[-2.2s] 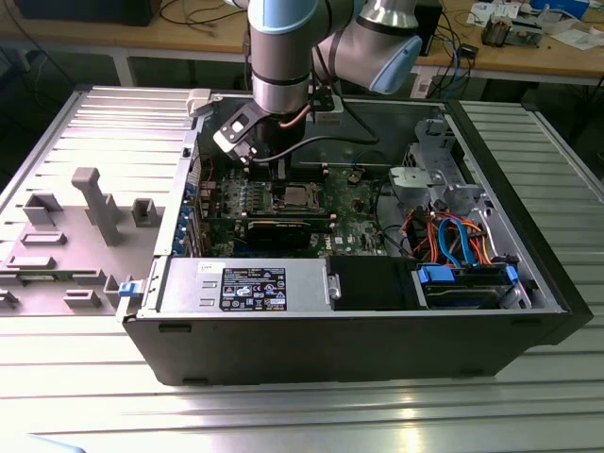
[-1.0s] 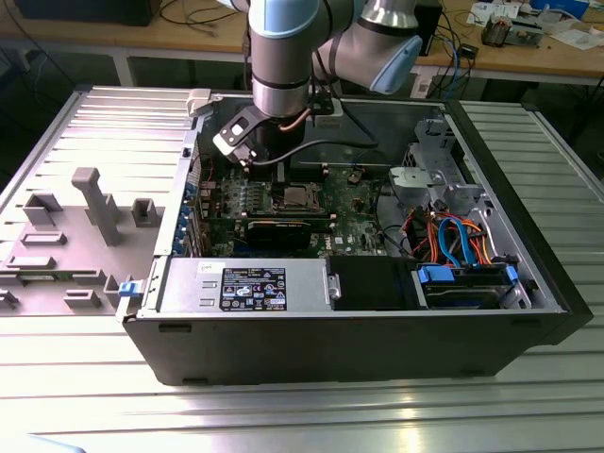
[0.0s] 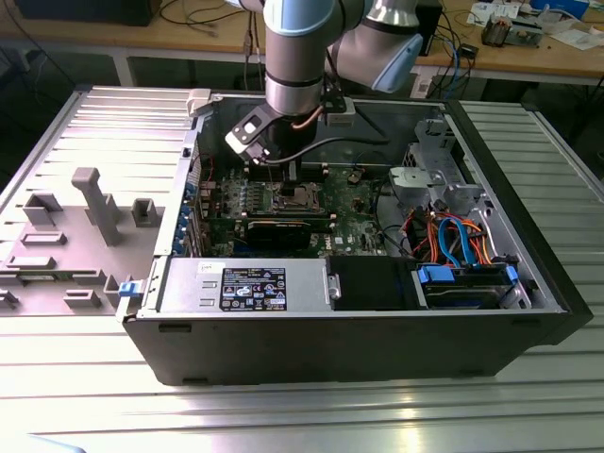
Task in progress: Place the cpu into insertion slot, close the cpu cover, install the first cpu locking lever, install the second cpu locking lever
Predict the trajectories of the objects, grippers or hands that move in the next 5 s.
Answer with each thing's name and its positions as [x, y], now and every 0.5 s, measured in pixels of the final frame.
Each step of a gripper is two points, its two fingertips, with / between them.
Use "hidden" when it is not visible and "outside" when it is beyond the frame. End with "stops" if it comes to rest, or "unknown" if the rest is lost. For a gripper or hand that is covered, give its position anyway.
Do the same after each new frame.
gripper: [286, 194]/[286, 194] [296, 194]/[296, 194] [298, 194]/[298, 194] [298, 194]/[298, 194] [298, 194]/[298, 194] [300, 194]/[300, 194] [300, 194]/[300, 194] [300, 194]/[300, 194] [300, 192]/[300, 191] [301, 189]/[301, 189] [301, 186]/[301, 186]

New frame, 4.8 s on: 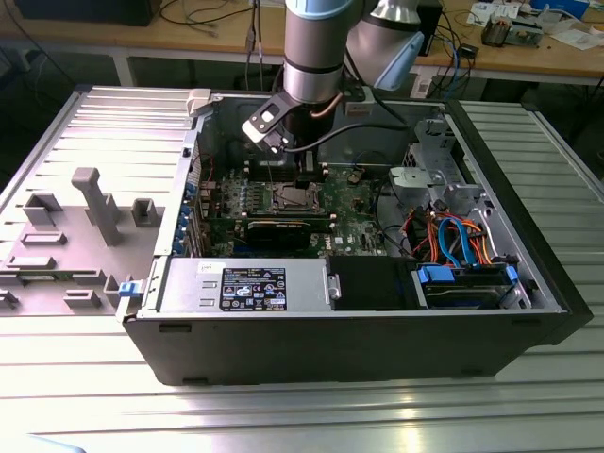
gripper: [301, 187]/[301, 187] [301, 184]/[301, 184] [302, 179]/[302, 179] [303, 173]/[302, 173] stops

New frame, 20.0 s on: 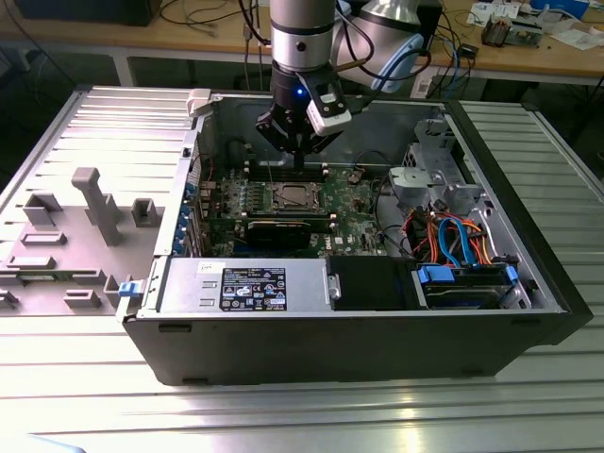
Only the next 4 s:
gripper: [298, 171]/[298, 171] [296, 171]/[295, 171] [293, 171]/[292, 171] [290, 171]/[290, 171] [290, 171]/[289, 171] stops

